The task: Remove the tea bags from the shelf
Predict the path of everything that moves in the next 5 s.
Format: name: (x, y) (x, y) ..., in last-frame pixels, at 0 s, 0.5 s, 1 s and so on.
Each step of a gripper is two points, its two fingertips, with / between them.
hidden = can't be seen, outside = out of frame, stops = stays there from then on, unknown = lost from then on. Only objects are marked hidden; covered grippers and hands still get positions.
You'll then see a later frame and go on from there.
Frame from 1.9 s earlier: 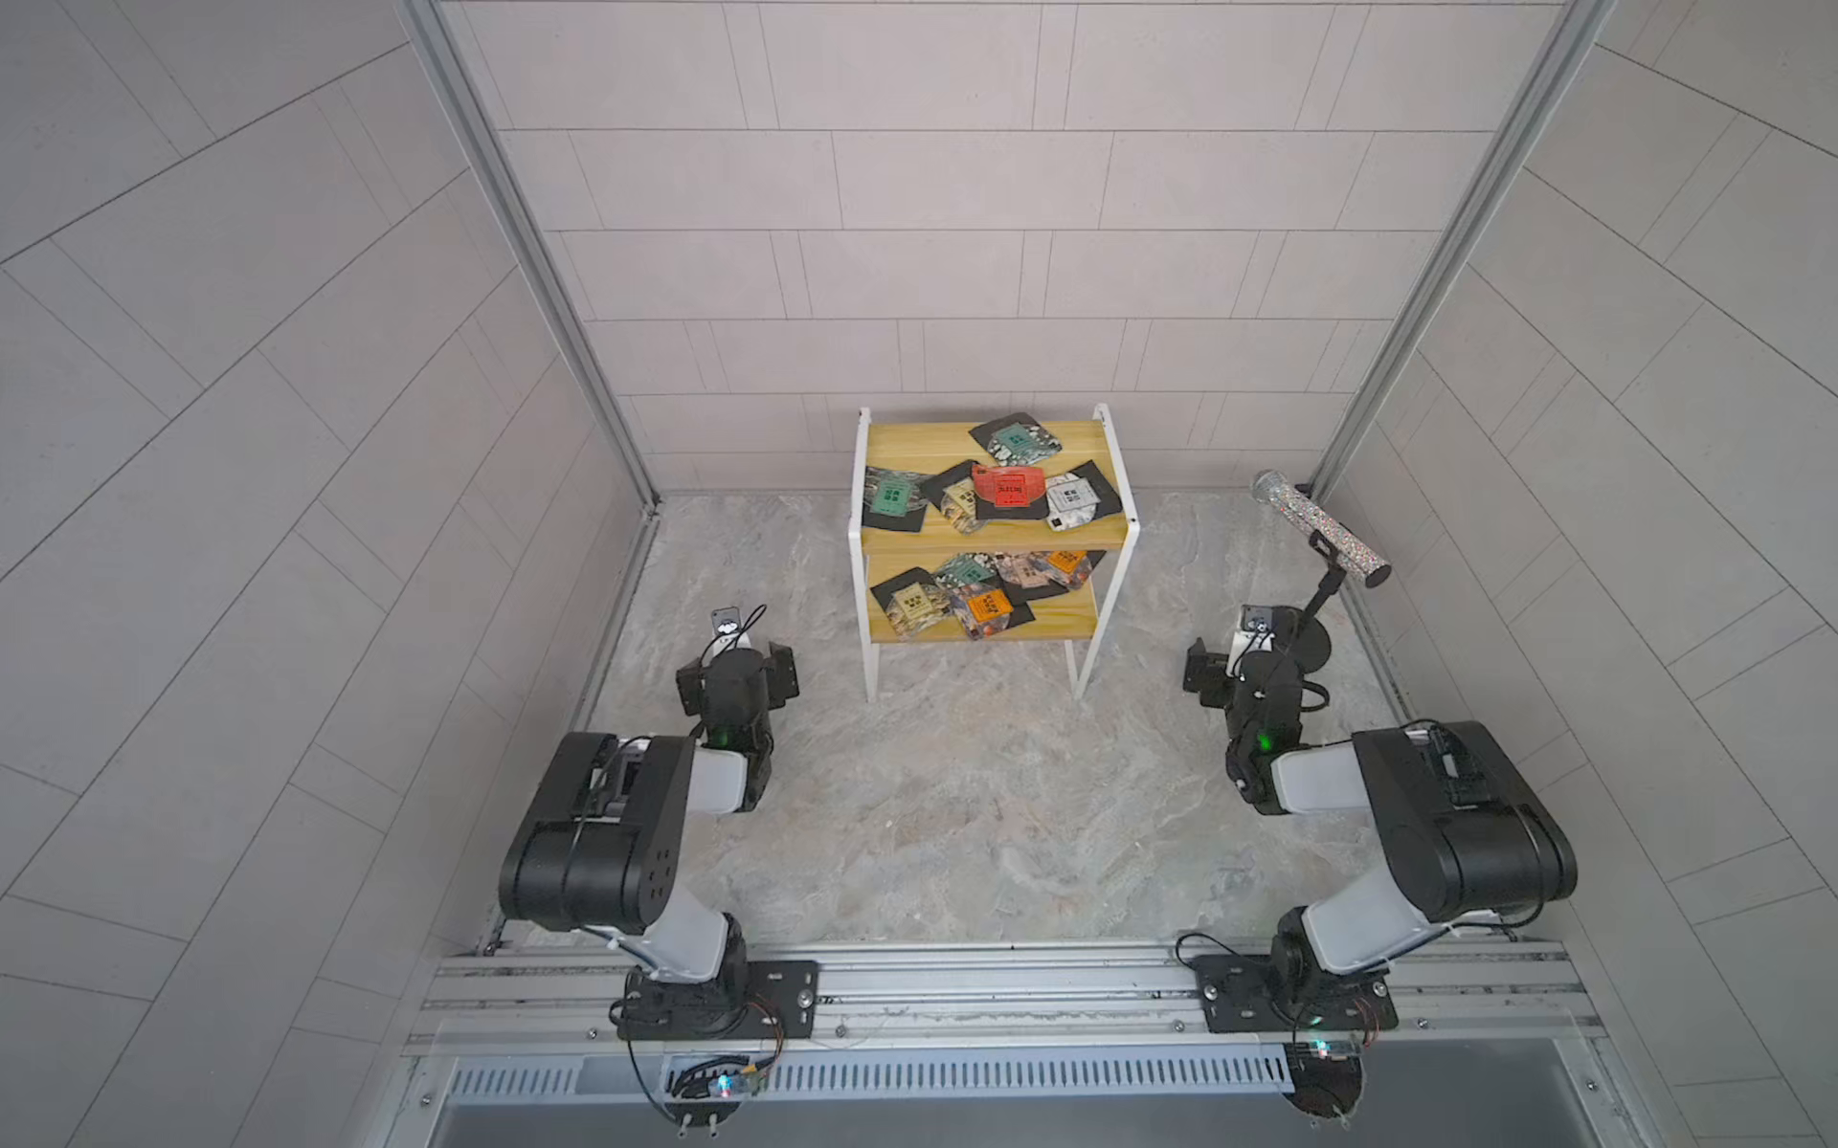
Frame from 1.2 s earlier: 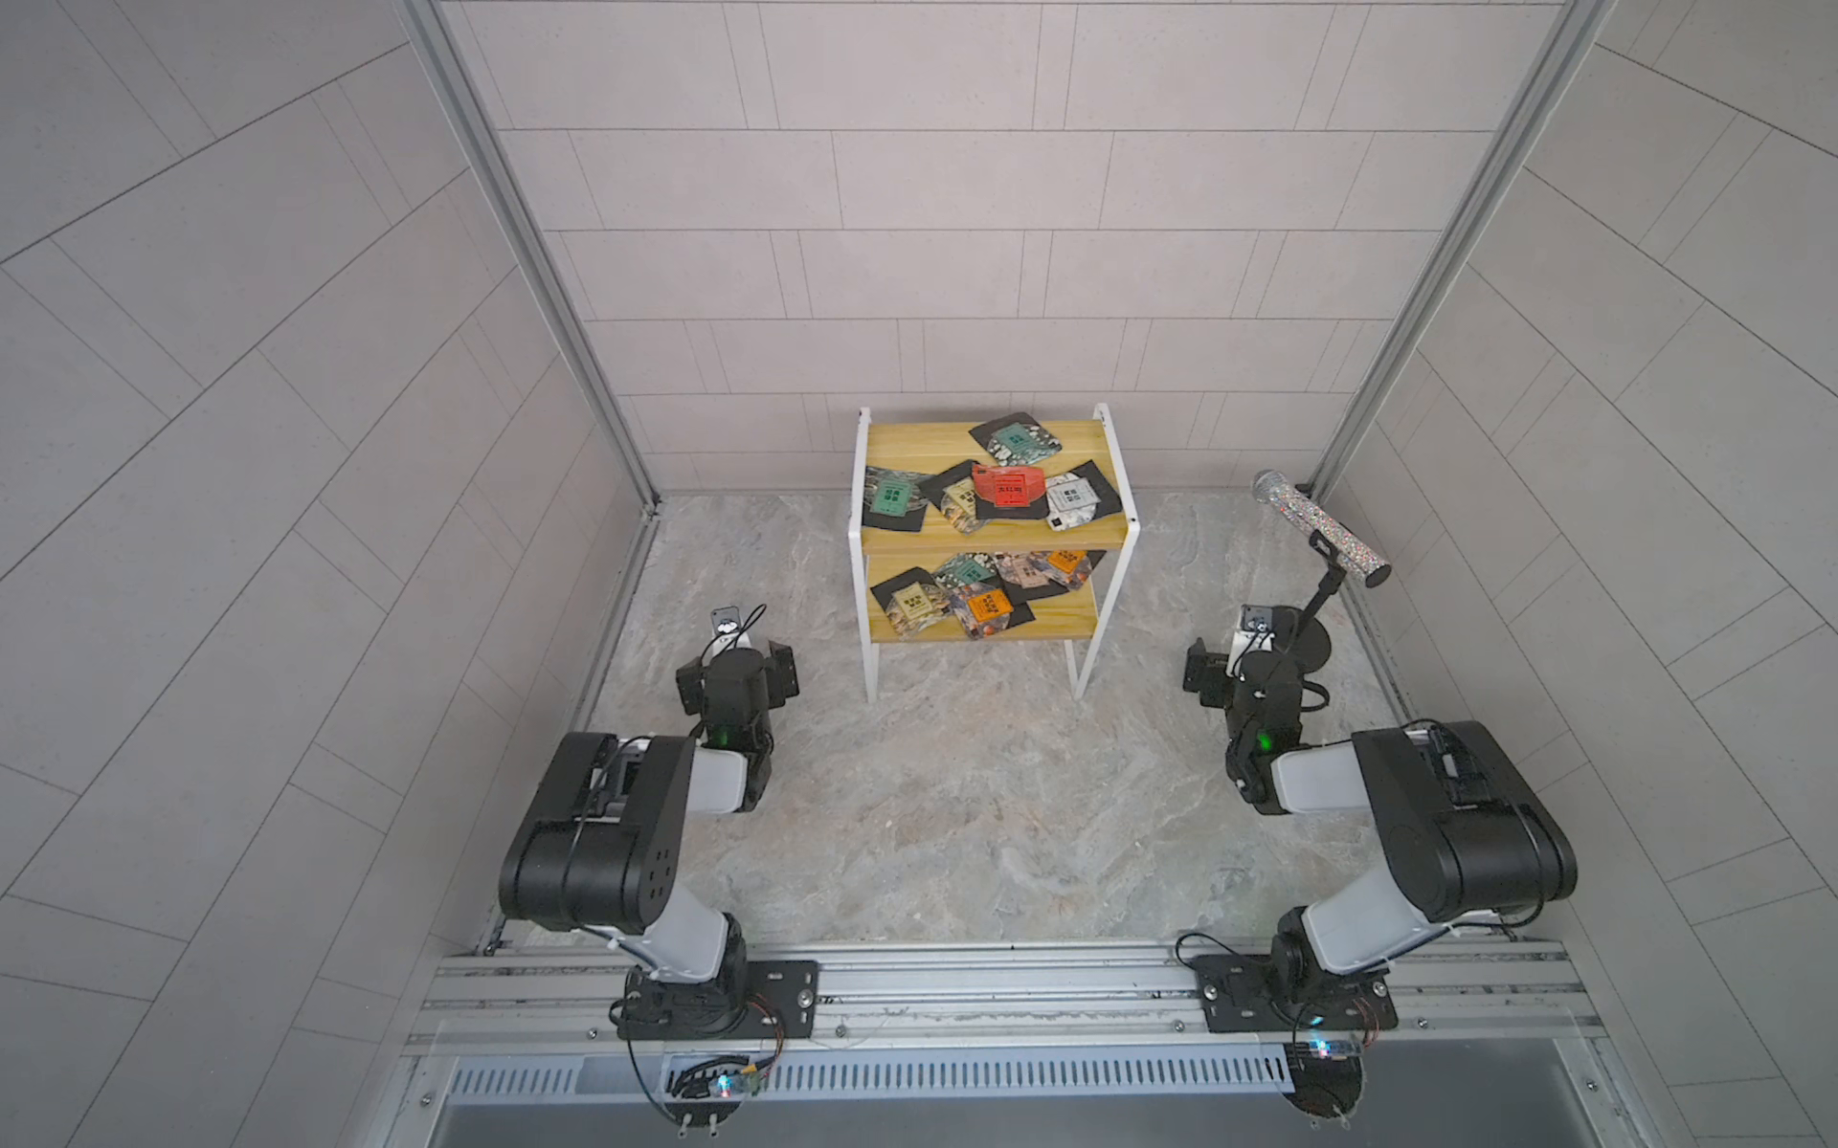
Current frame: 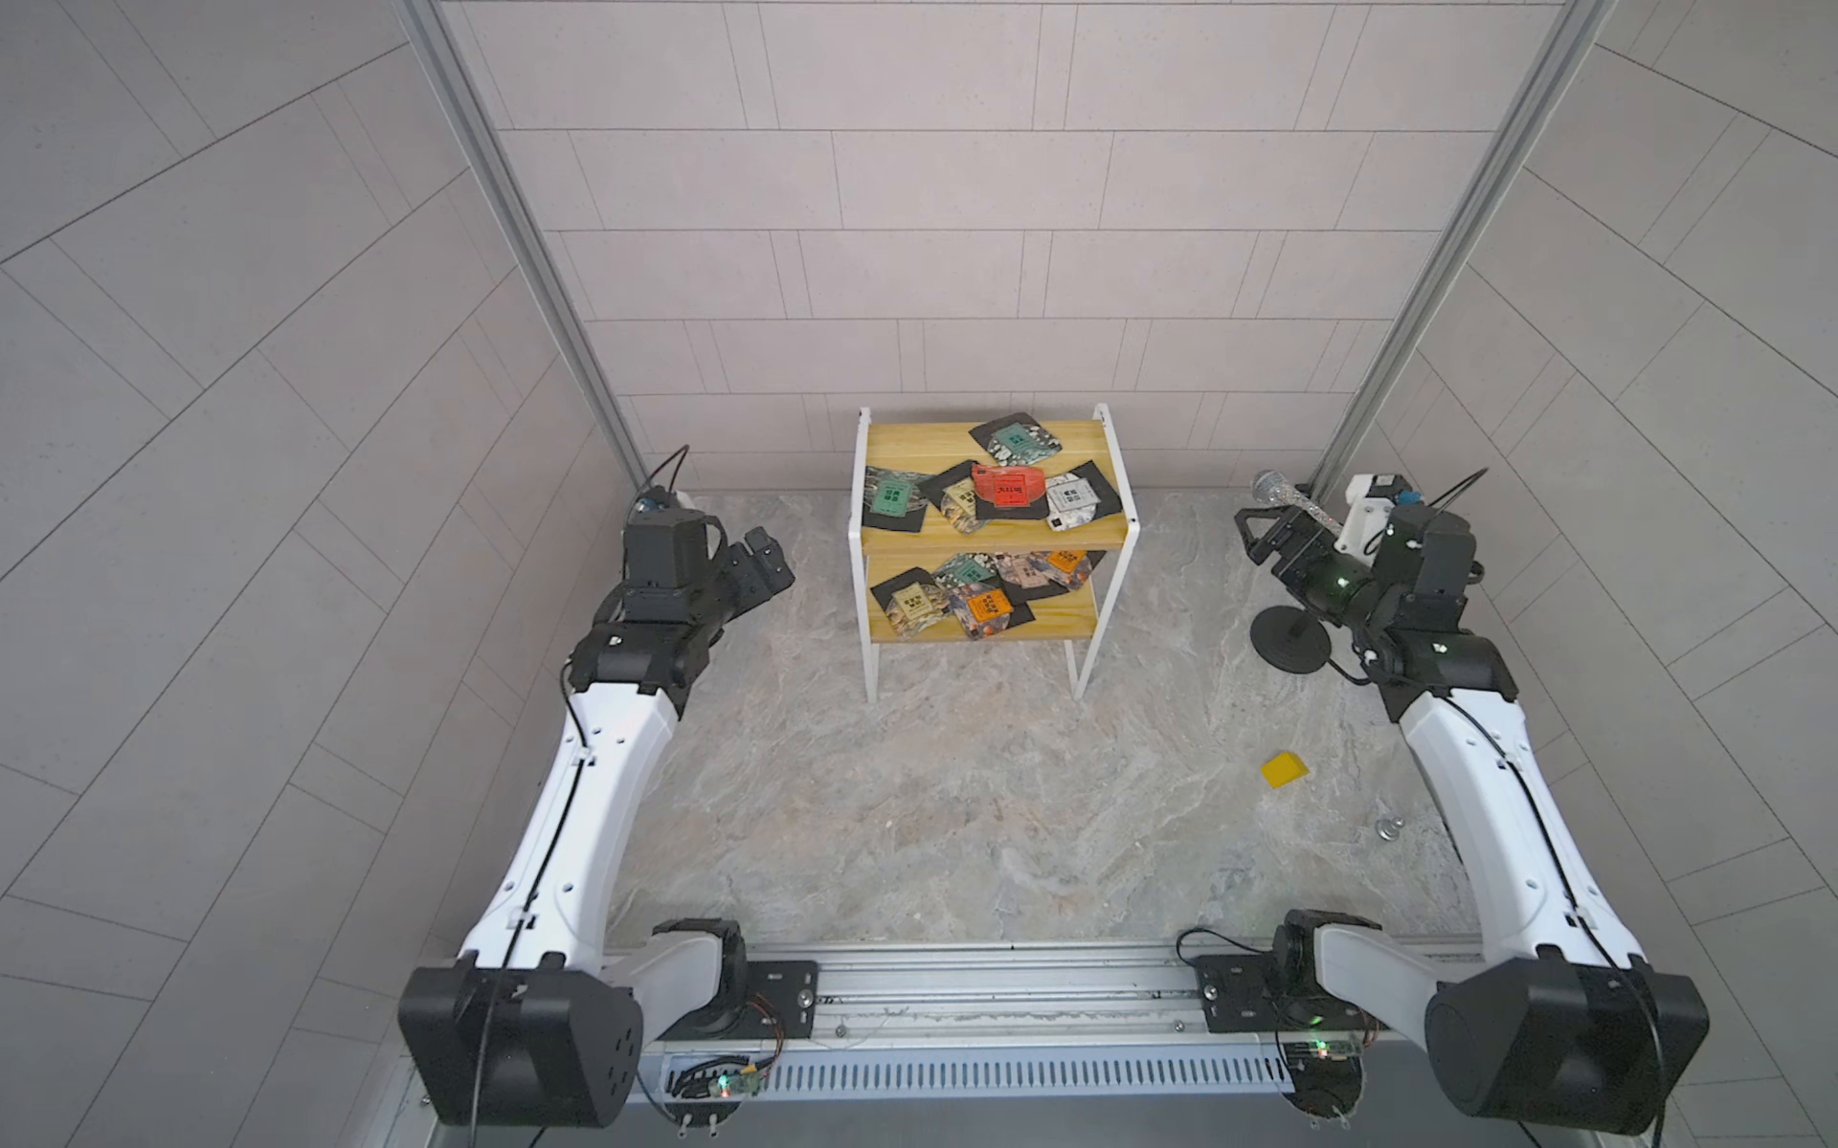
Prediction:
left gripper: (727, 551)/(764, 531) (770, 528)/(801, 540) (801, 519)/(830, 531) stops
right gripper: (1238, 514)/(1278, 511) (1177, 502)/(1206, 491) (1051, 497)/(1077, 485) (1003, 497)/(1032, 487) (975, 494)/(1009, 488) (973, 494)/(1005, 488) (976, 491)/(1002, 485) (976, 488)/(999, 482) (970, 485)/(994, 479) stops

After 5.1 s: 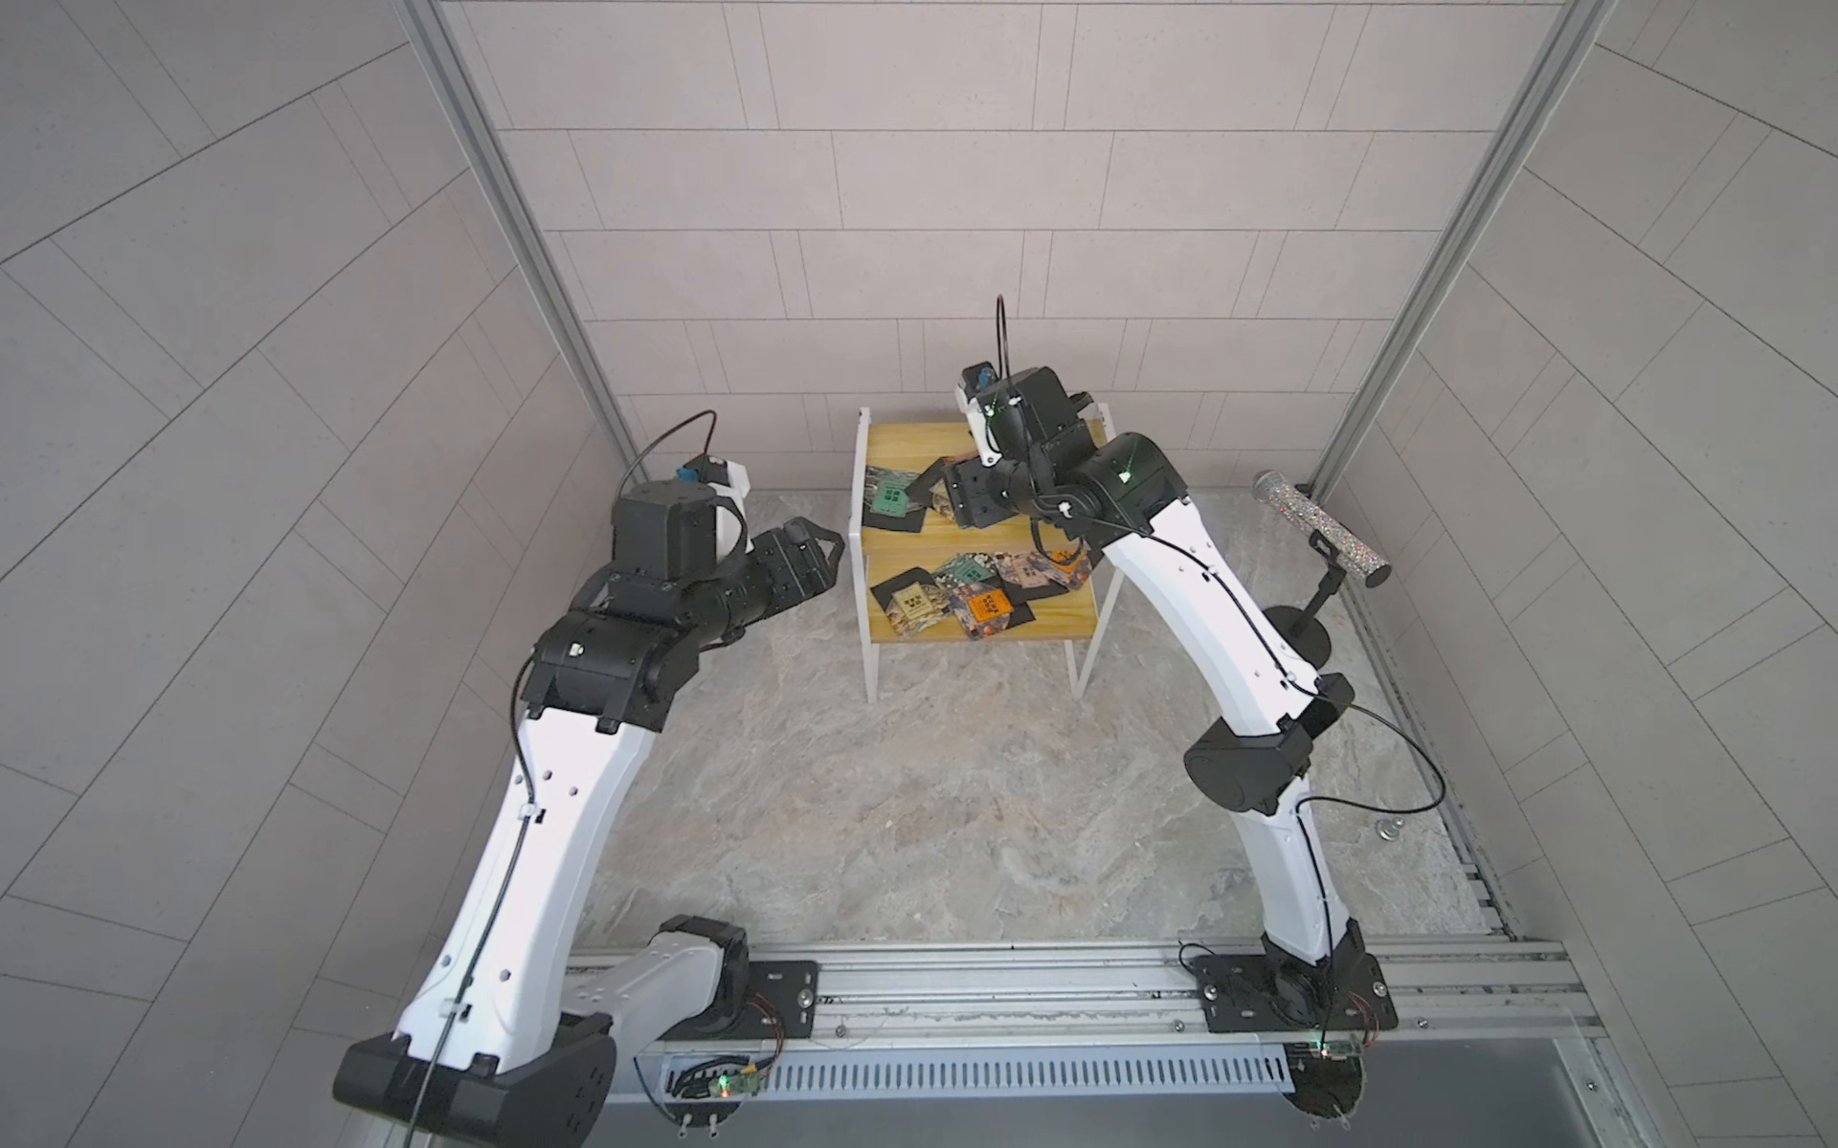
left gripper: (813, 528)/(841, 540) (813, 530)/(841, 542) (813, 531)/(841, 542) (813, 531)/(841, 542) (807, 531)/(836, 542) (809, 541)/(837, 553) (816, 592)/(843, 604) (829, 652)/(853, 663) (839, 688)/(862, 699) (845, 703)/(866, 715) (847, 703)/(869, 715)
right gripper: (959, 479)/(982, 474) (969, 479)/(982, 476) (974, 479)/(983, 476) (979, 476)/(988, 474) (1001, 465)/(1010, 462) (1032, 469)/(1041, 466) (1138, 504)/(1147, 501) (1208, 598)/(1217, 595) (1209, 685)/(1217, 683) (1184, 726)/(1192, 723) (1167, 744)/(1176, 741)

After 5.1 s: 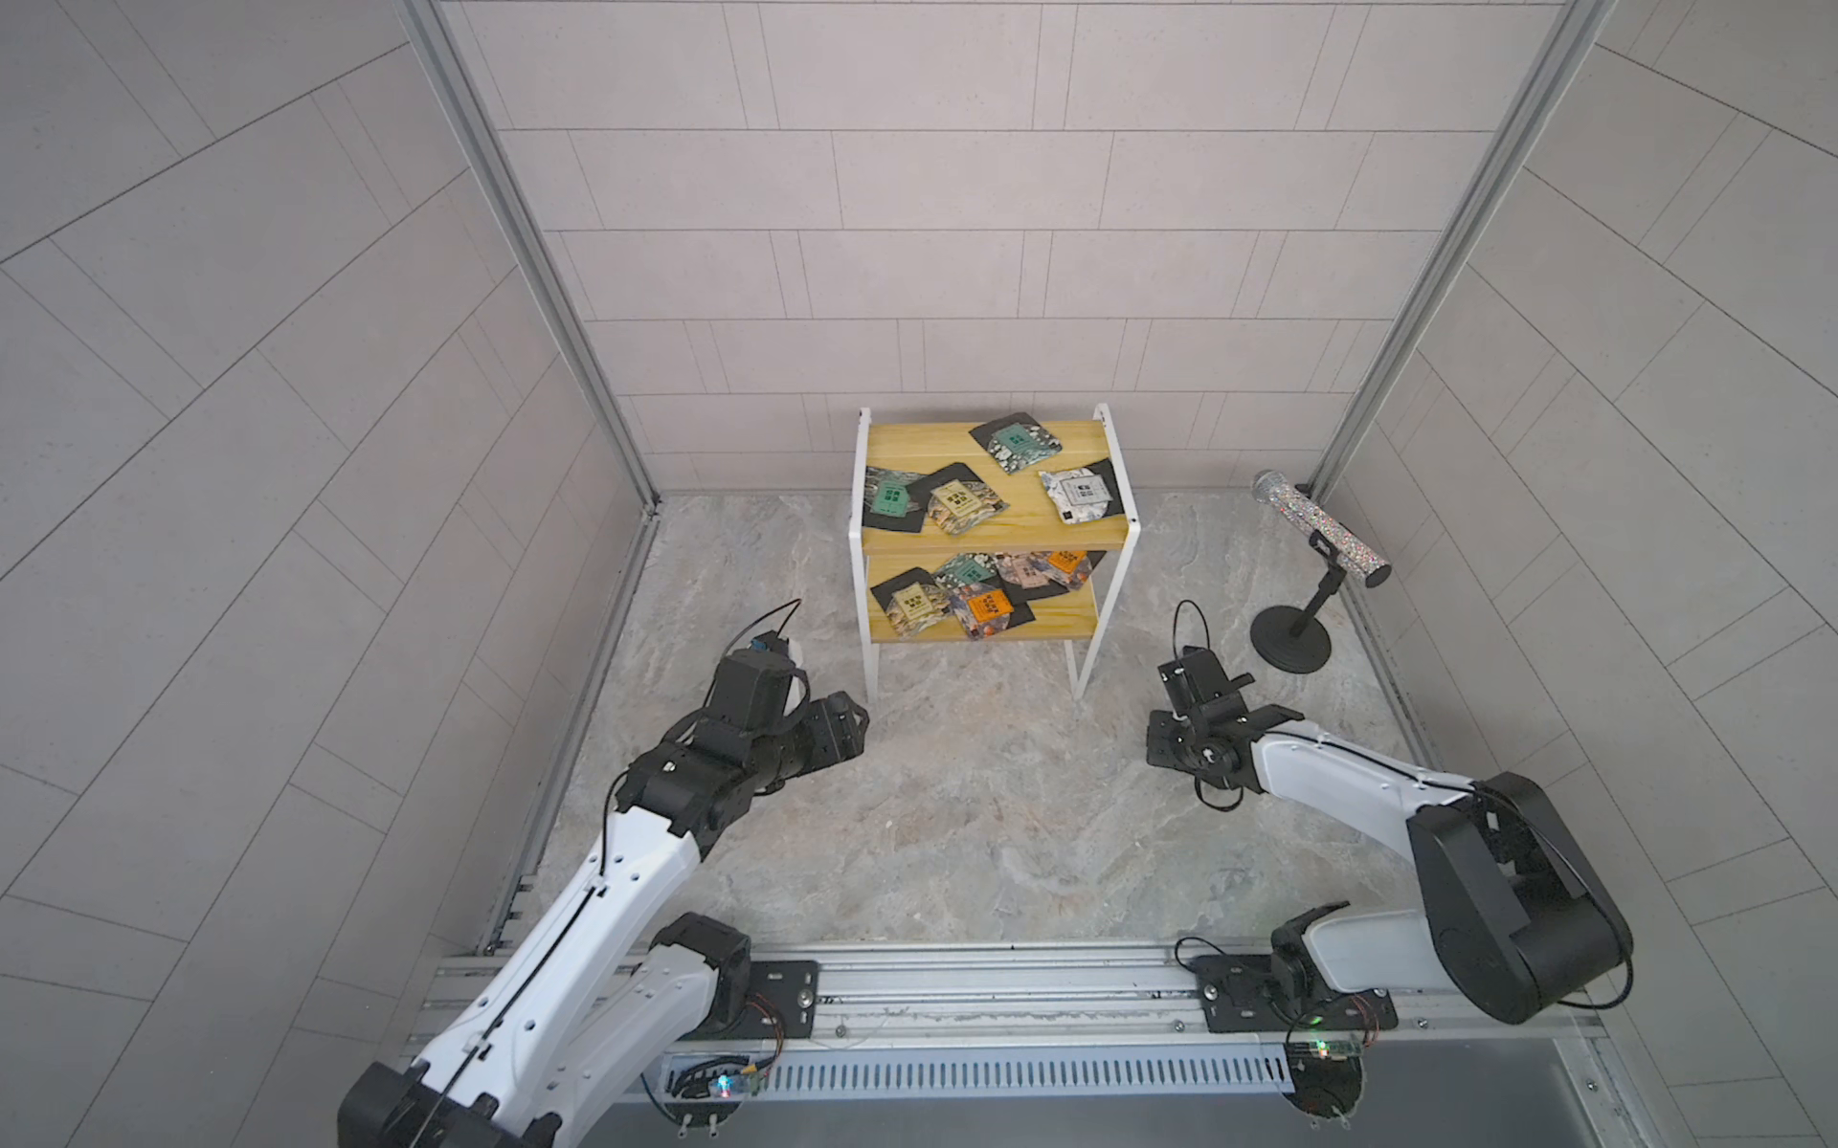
left gripper: (847, 703)/(870, 715) (847, 702)/(870, 713) (847, 695)/(867, 706) (845, 662)/(869, 673) (847, 622)/(872, 633) (849, 602)/(875, 613) stops
right gripper: (1163, 749)/(1172, 746) (1160, 746)/(1183, 731) (1172, 700)/(1195, 686) (1162, 644)/(1186, 629) (1142, 584)/(1168, 569) (1105, 536)/(1131, 522) (1055, 496)/(1084, 484) (1041, 490)/(1070, 479) stops

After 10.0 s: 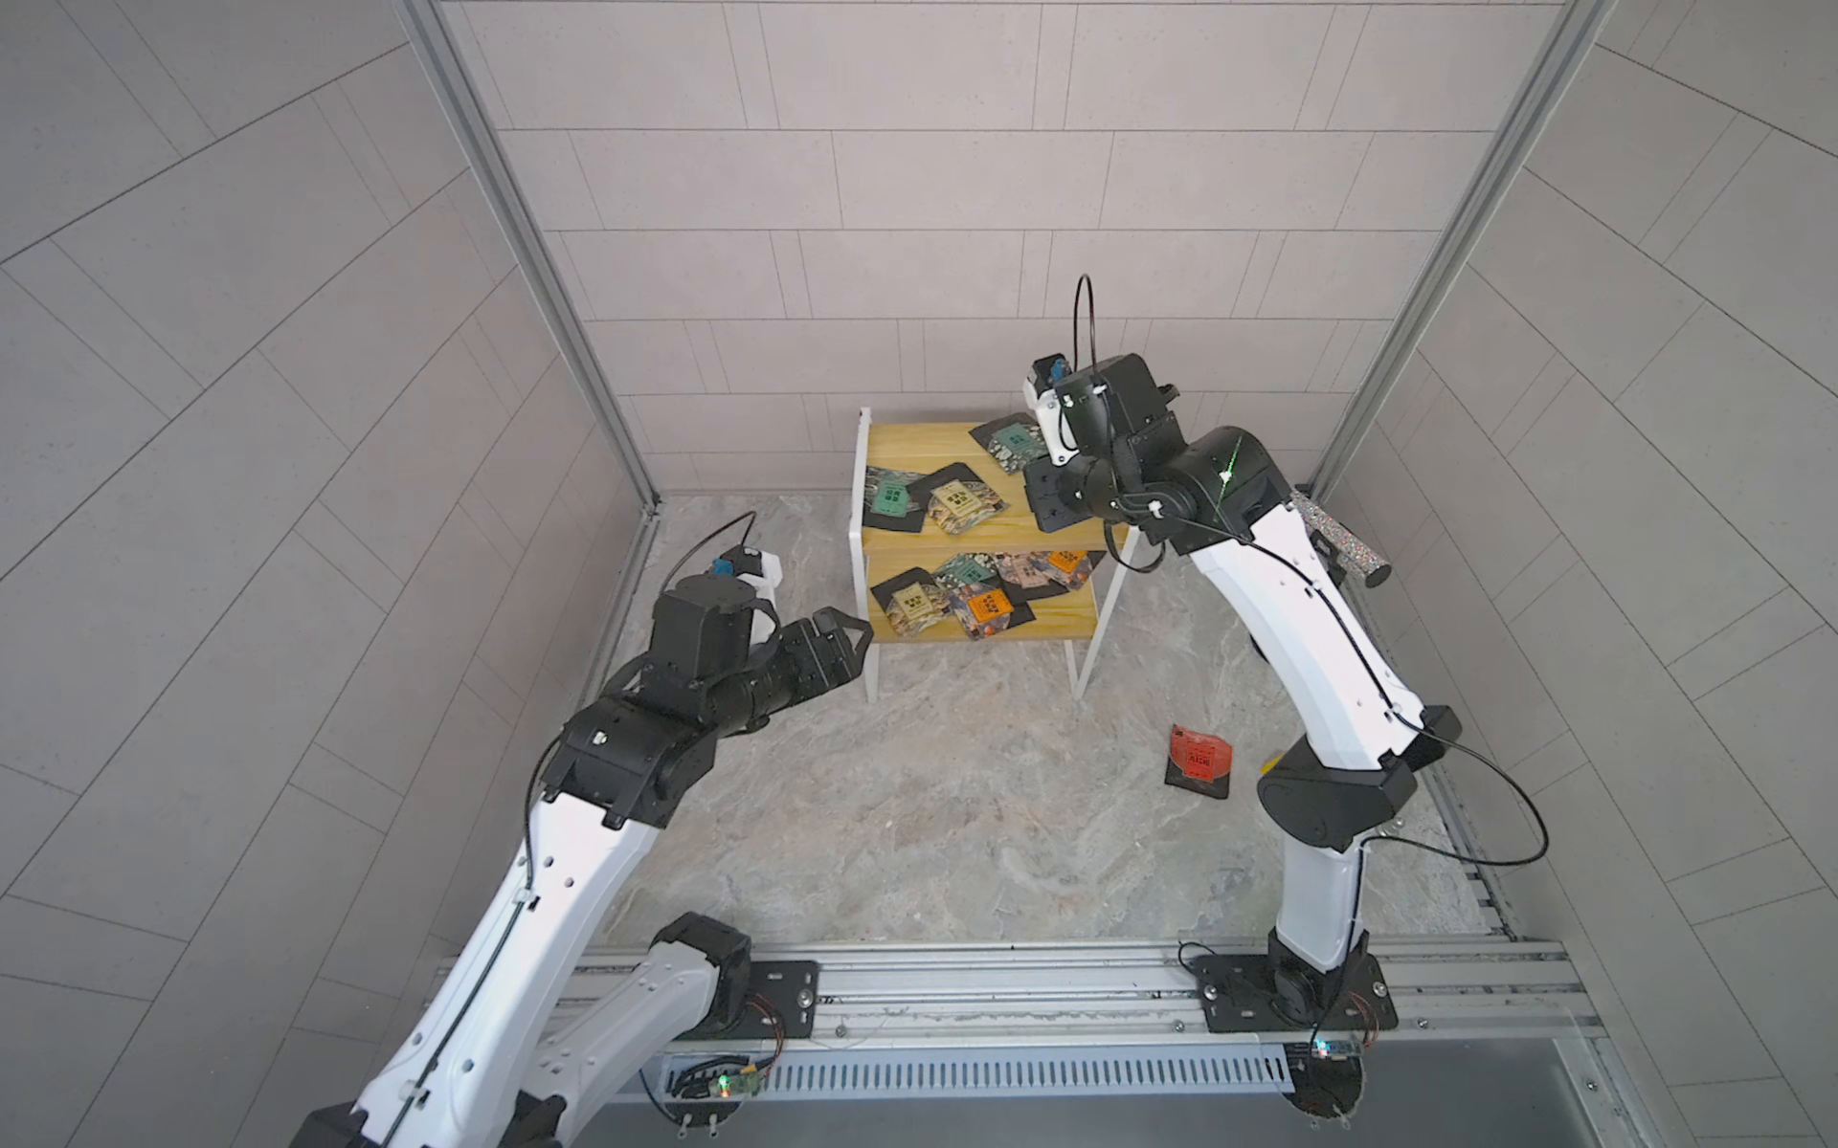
white tea bag: hidden hidden (1100, 471) (1100, 471) (1100, 471) (1107, 468) (1154, 521) (1212, 587) (1165, 703) (1119, 753) (1104, 755)
left gripper: (844, 614)/(870, 626) (851, 614)/(875, 626) (856, 614)/(880, 627) (856, 614)/(882, 629) (856, 614)/(882, 629) (856, 614)/(882, 629) (853, 631)/(879, 645) (851, 653)/(877, 665) (847, 677)/(871, 689) stops
right gripper: (1037, 485)/(1048, 479) (1103, 464)/(1123, 453) (1152, 453)/(1180, 457) (1132, 443)/(1157, 471) (1124, 452)/(1136, 471) (1125, 456)/(1131, 464) (1172, 502)/(1177, 508) (1229, 560)/(1235, 565) (1175, 672)/(1181, 678) (1130, 727)/(1136, 732) (1121, 734)/(1129, 742)

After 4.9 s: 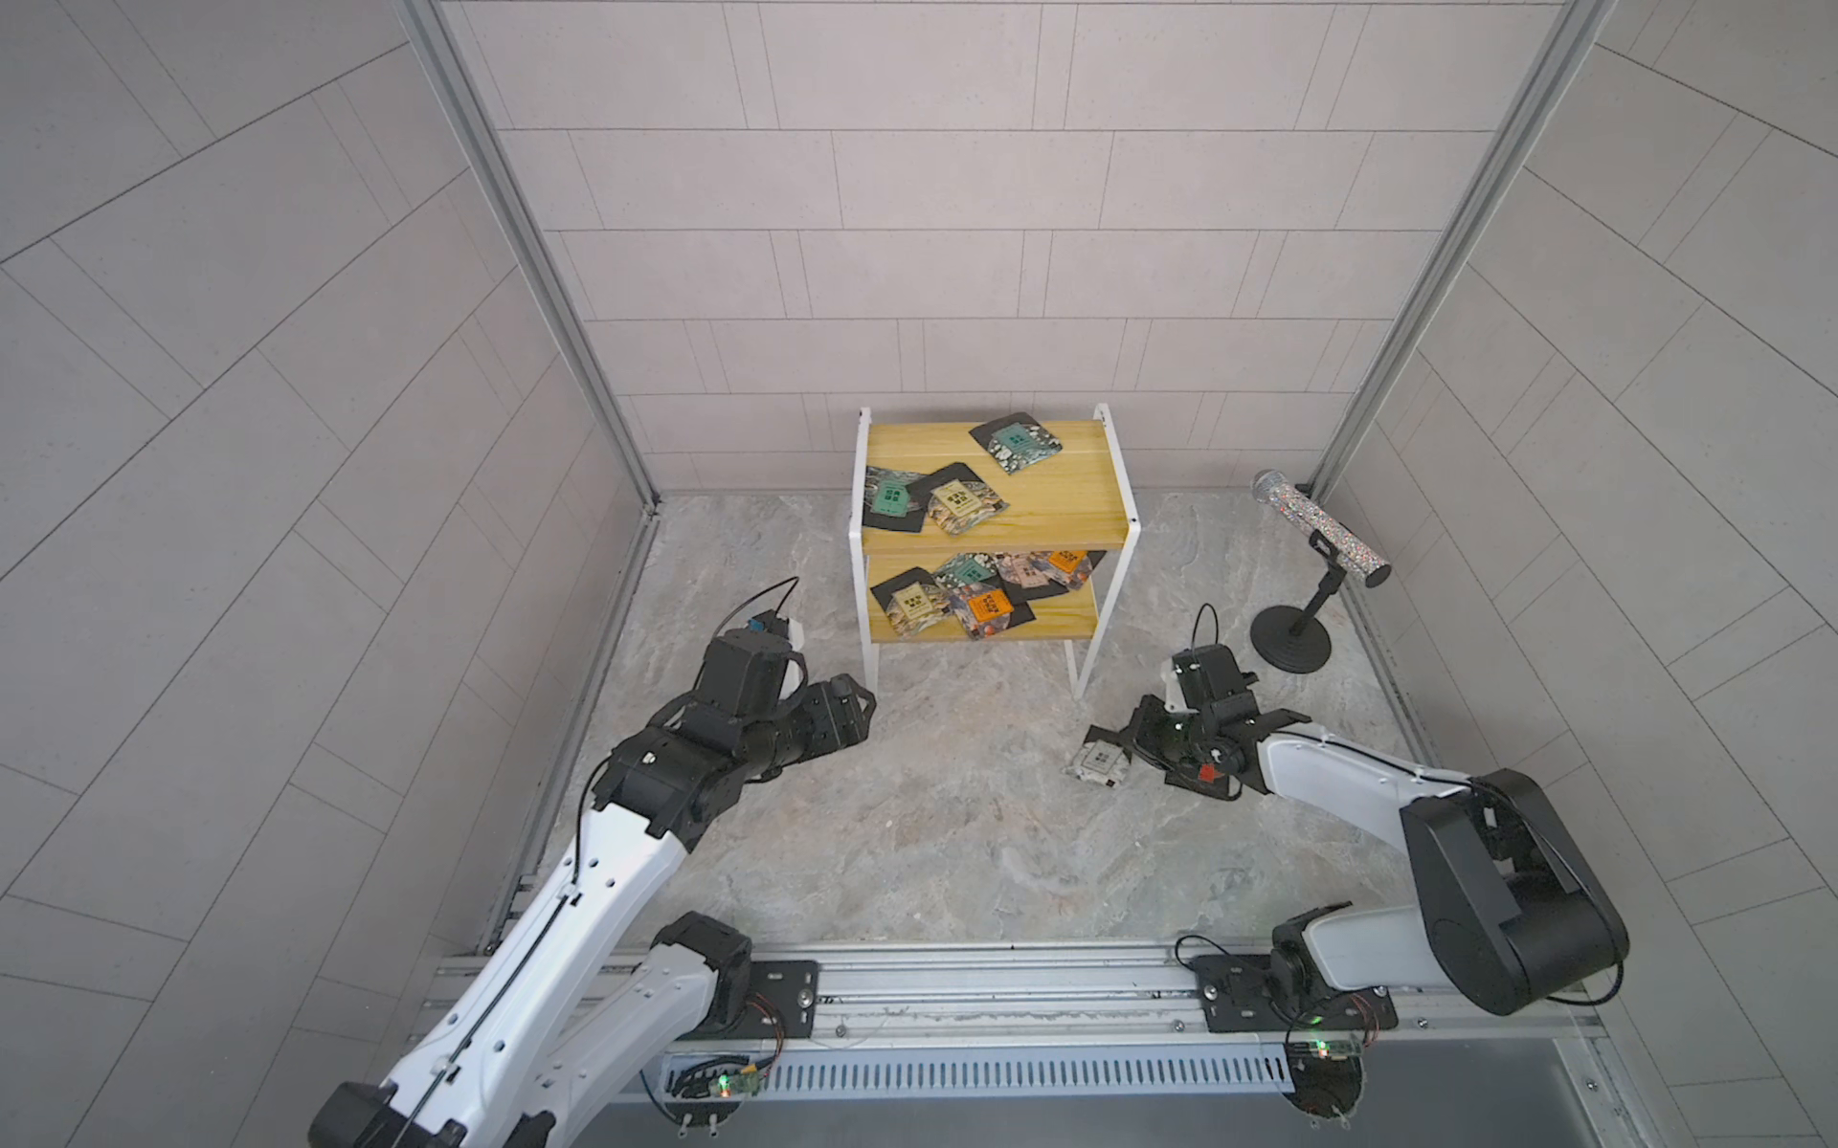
left gripper: (853, 686)/(876, 697) (856, 680)/(879, 695) (856, 674)/(879, 689) (851, 639)/(874, 653) (854, 601)/(877, 615) (848, 562)/(873, 578) (836, 537)/(864, 560) (838, 549)/(867, 570) (838, 559)/(867, 579) stops
right gripper: (1120, 735)/(1126, 740) (1126, 729)/(1140, 746) (1131, 712)/(1149, 726) (1127, 676)/(1144, 685) (1099, 614)/(1119, 623) (1033, 553)/(1053, 558) (974, 502)/(997, 511) (943, 496)/(966, 509) (925, 495)/(948, 508) (932, 498)/(950, 507) (945, 499)/(956, 505)

